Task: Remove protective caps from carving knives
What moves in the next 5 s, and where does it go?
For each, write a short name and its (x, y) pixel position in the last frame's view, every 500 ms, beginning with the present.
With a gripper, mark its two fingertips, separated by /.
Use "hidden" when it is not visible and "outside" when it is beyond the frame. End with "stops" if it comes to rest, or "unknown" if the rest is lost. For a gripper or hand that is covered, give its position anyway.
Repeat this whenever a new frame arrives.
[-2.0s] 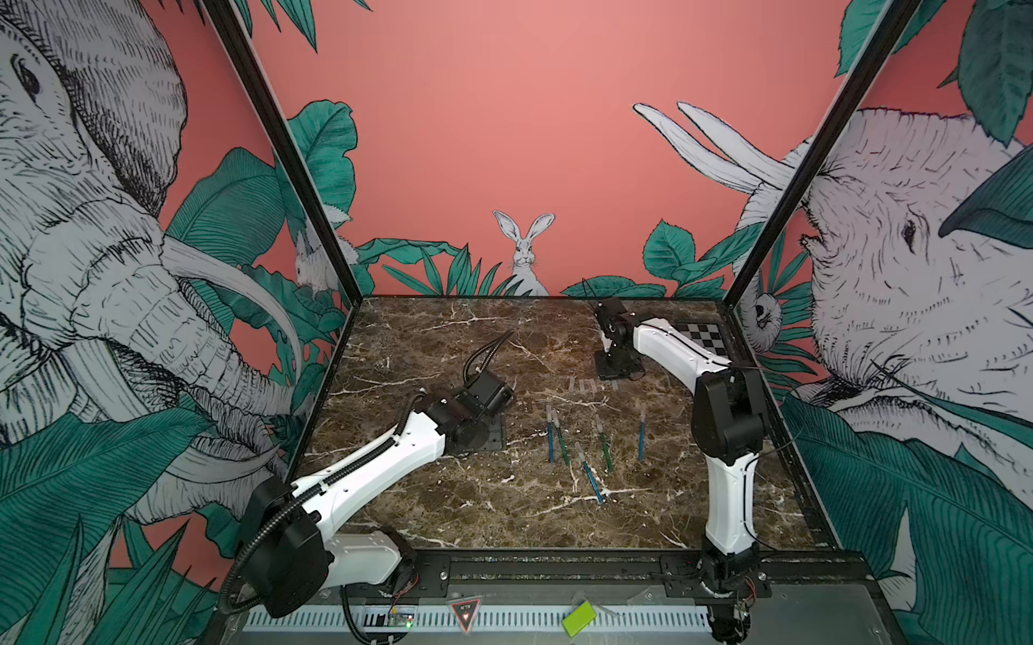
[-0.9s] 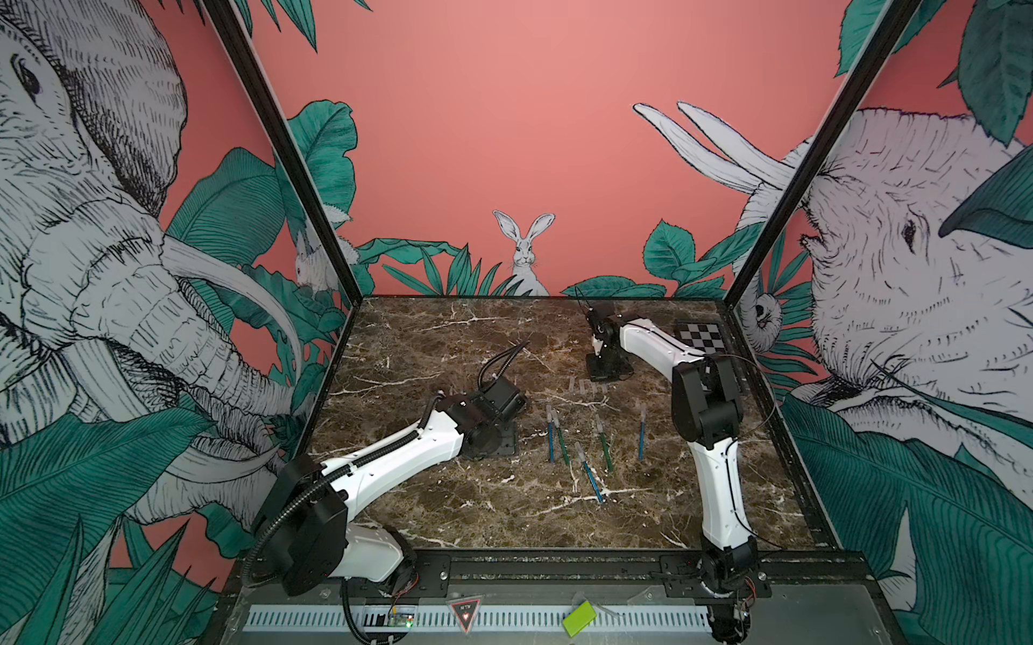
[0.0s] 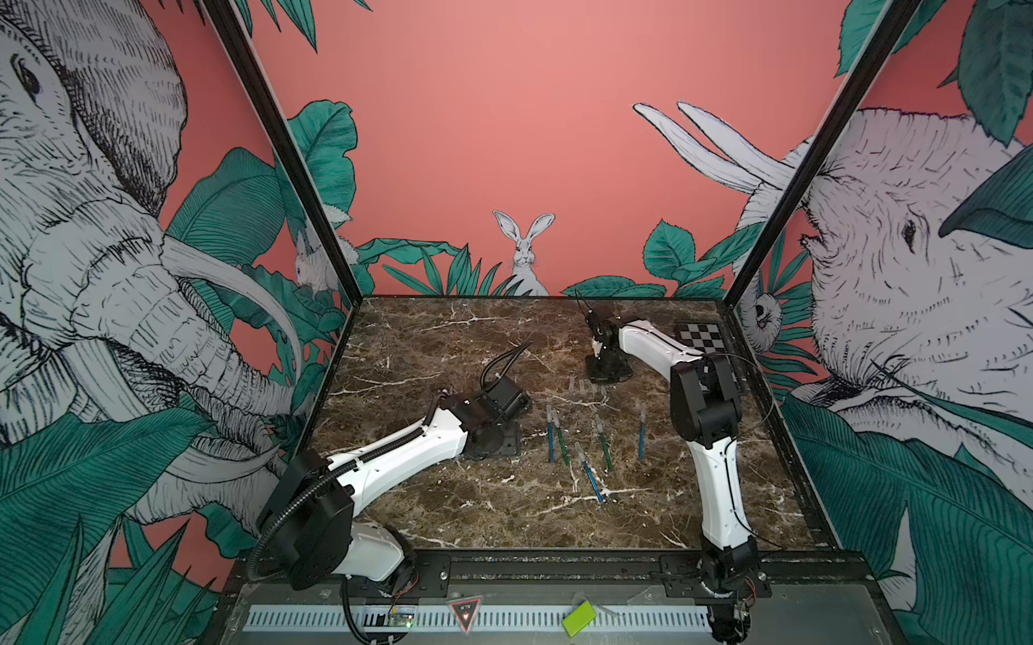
robot's left gripper: (484, 447)/(513, 445) (484, 447)/(513, 445) (484, 447)/(513, 445) (491, 447)/(520, 445) (517, 445)/(544, 443) (533, 447)/(554, 446) (539, 448)/(554, 448) (541, 448)/(553, 448) (544, 448)/(551, 448) (539, 452)/(542, 452) (534, 453)/(537, 453)
robot's right gripper: (598, 383)/(602, 383) (598, 381)/(601, 381) (597, 381)/(603, 380) (597, 366)/(614, 365) (616, 359)/(658, 362) (635, 410)/(678, 412) (639, 422)/(683, 424) (638, 423)/(682, 425) (636, 425)/(678, 427) (626, 426)/(667, 429) (596, 421)/(631, 427)

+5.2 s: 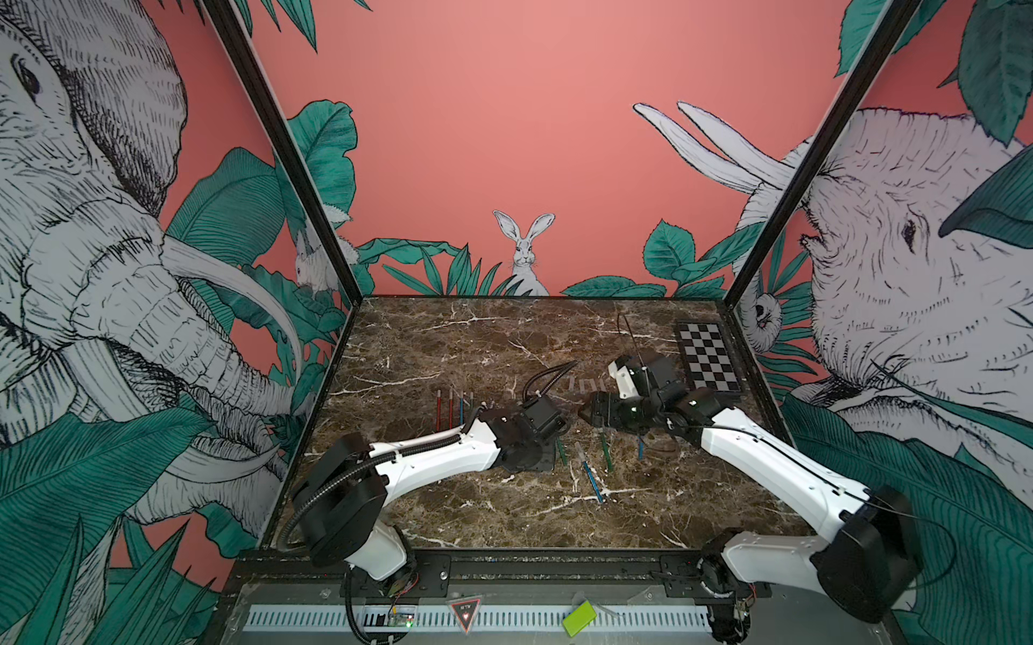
robot's left gripper: (539, 459)/(542, 459) (553, 461)/(556, 461) (554, 461)/(556, 461) (554, 461)/(557, 461) (555, 460)/(557, 460) (559, 452)/(561, 452) (559, 451)/(561, 451) (558, 448)/(560, 448) (551, 460)/(554, 460) (505, 433)/(507, 433) (485, 431)/(487, 431)
robot's right gripper: (578, 414)/(607, 420) (555, 416)/(571, 421) (554, 413)/(563, 416) (552, 412)/(555, 413) (555, 409)/(557, 409) (558, 400)/(560, 401) (558, 399)/(560, 399) (555, 396)/(557, 397) (565, 371)/(566, 371) (600, 375)/(602, 376) (618, 409)/(620, 410)

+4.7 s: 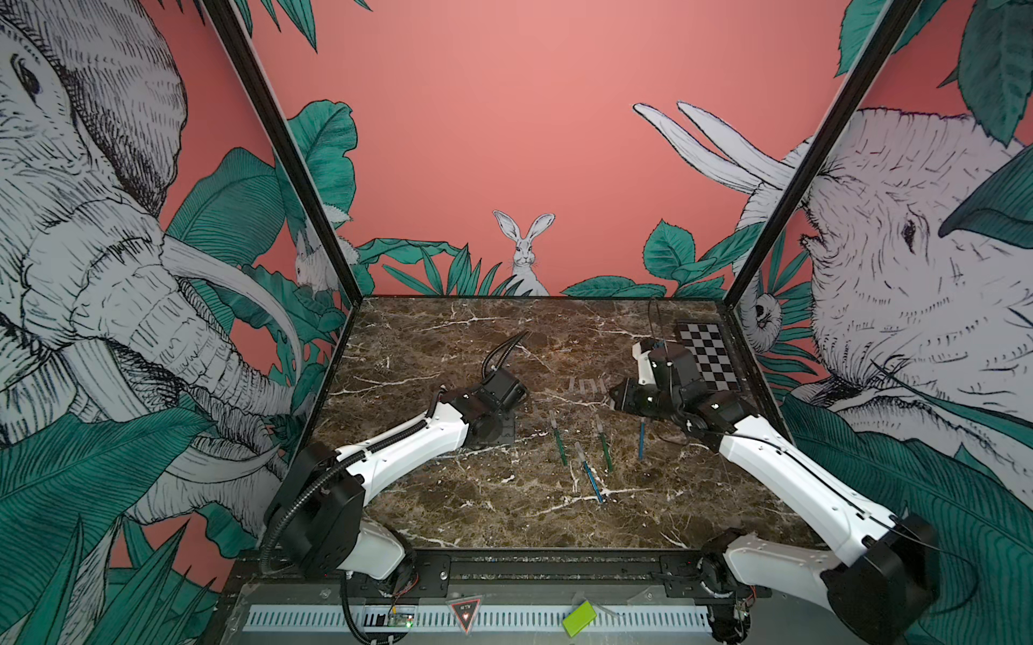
robot's left gripper: (495, 432)/(497, 432) (481, 428)/(484, 428) (484, 422)/(486, 422) (480, 420)/(482, 420) (479, 421)/(481, 421) (479, 420)/(481, 420) (477, 421)/(482, 421) (475, 421)/(482, 421) (478, 408)/(489, 408) (491, 396)/(518, 397) (489, 429)/(519, 426)
robot's right gripper: (609, 392)/(611, 393) (619, 414)/(621, 415) (621, 420)/(623, 420) (621, 422)/(622, 423) (620, 423)/(622, 423) (619, 424)/(621, 424) (621, 426)/(623, 426) (621, 426)/(623, 426) (623, 424)/(625, 424) (630, 411)/(632, 411) (618, 383)/(620, 383)

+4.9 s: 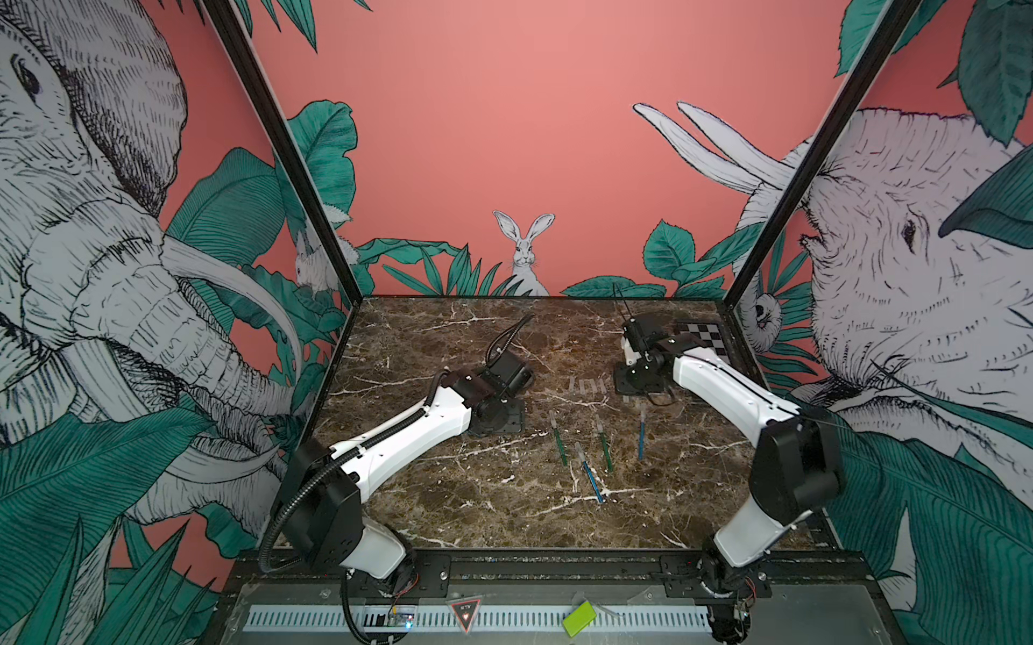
robot's left gripper: (487, 425)/(517, 423) (493, 439)/(523, 435) (496, 439)/(526, 434) (498, 439)/(527, 435) (499, 441)/(527, 436) (499, 441)/(528, 436) (499, 441)/(528, 436) (502, 442)/(531, 437) (527, 447)/(553, 442) (547, 453)/(566, 448) (553, 450)/(563, 448)
robot's right gripper: (621, 388)/(623, 388) (617, 382)/(619, 382) (613, 381)/(615, 381) (610, 381)/(612, 382) (609, 382)/(611, 382) (609, 381)/(611, 381) (607, 380)/(612, 380) (603, 371)/(621, 371) (624, 367)/(664, 374) (644, 407)/(686, 416) (643, 412)/(684, 419)

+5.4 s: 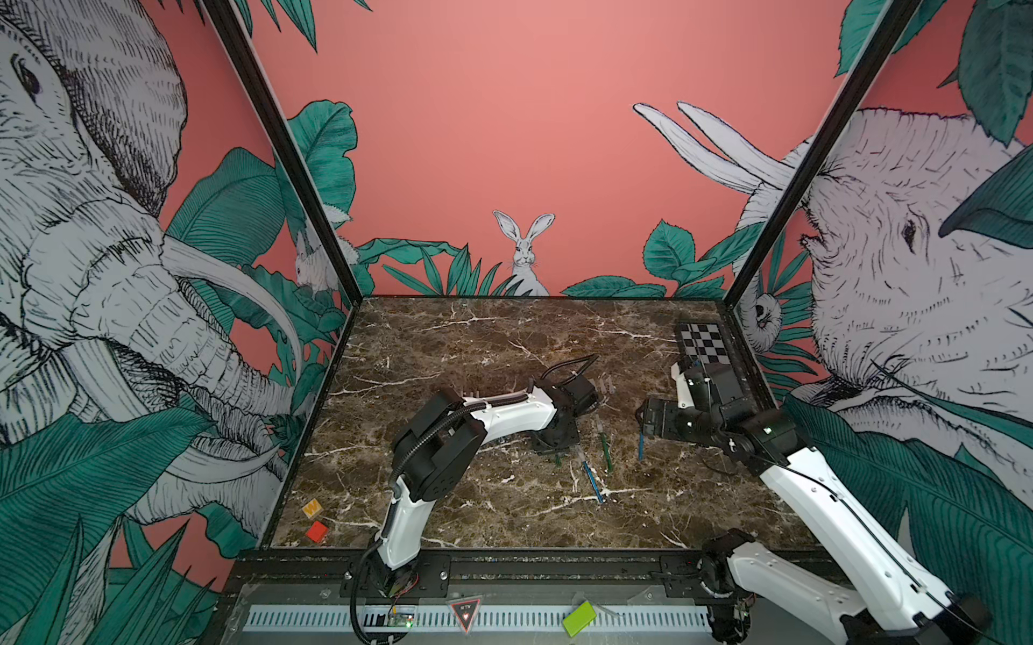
green carving knife: (557, 442) (552, 439) (563, 448) (569, 449) (575, 450) (575, 450) (575, 450) (576, 448) (578, 448) (579, 451) (548, 435)
robot's left gripper: (555, 449)/(558, 448) (547, 447)/(550, 447) (558, 458)/(561, 459) (569, 460)/(571, 461) (573, 461)/(575, 461) (573, 460)/(576, 460) (573, 460)/(576, 460) (577, 457)/(579, 458) (580, 454)/(582, 454) (578, 460)/(581, 460) (541, 428)/(544, 428)
robot's right gripper: (637, 414)/(678, 419) (619, 427)/(657, 434) (593, 420)/(616, 428) (579, 414)/(592, 420) (574, 414)/(584, 419) (573, 420)/(581, 424) (575, 422)/(578, 424) (578, 416)/(581, 417) (581, 412)/(584, 413) (590, 399)/(593, 400) (619, 394)/(622, 395)

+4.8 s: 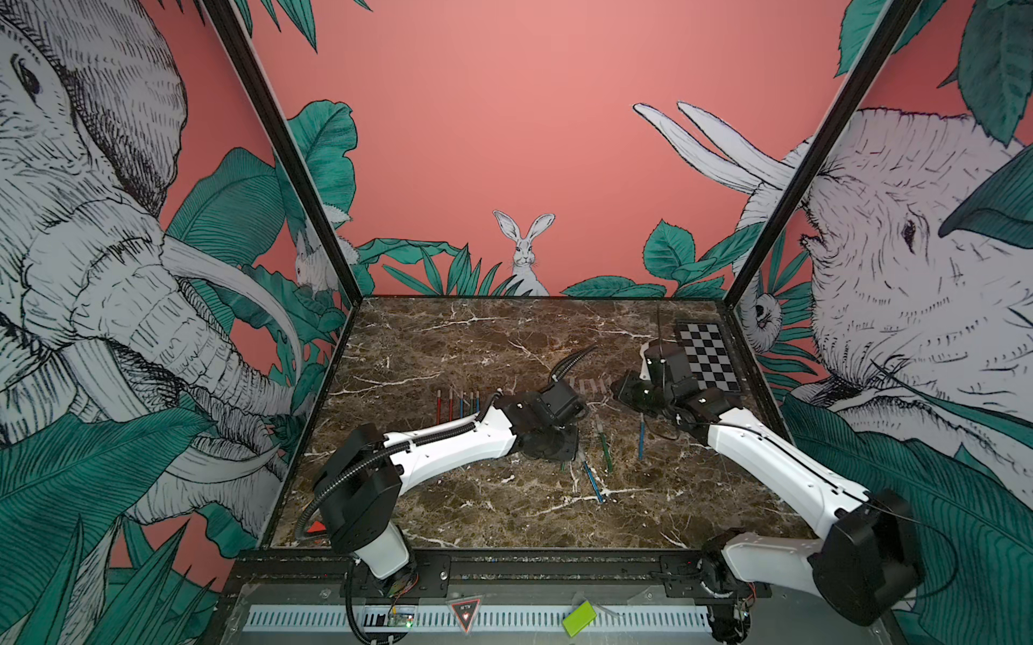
green carving knife: (565, 443) (523, 423) (498, 413) (490, 413) stops
robot's left gripper: (565, 448)/(567, 449) (516, 416)/(518, 416) (497, 413)/(499, 413) (488, 414)/(490, 414) (488, 415)/(490, 415) (488, 414)/(490, 414) (487, 415)/(489, 415) (486, 417)/(488, 417) (486, 416)/(488, 417) (484, 416)/(489, 416) (486, 404)/(492, 404)
robot's right gripper: (610, 387)/(613, 389) (629, 410)/(633, 411) (635, 426)/(638, 427) stops

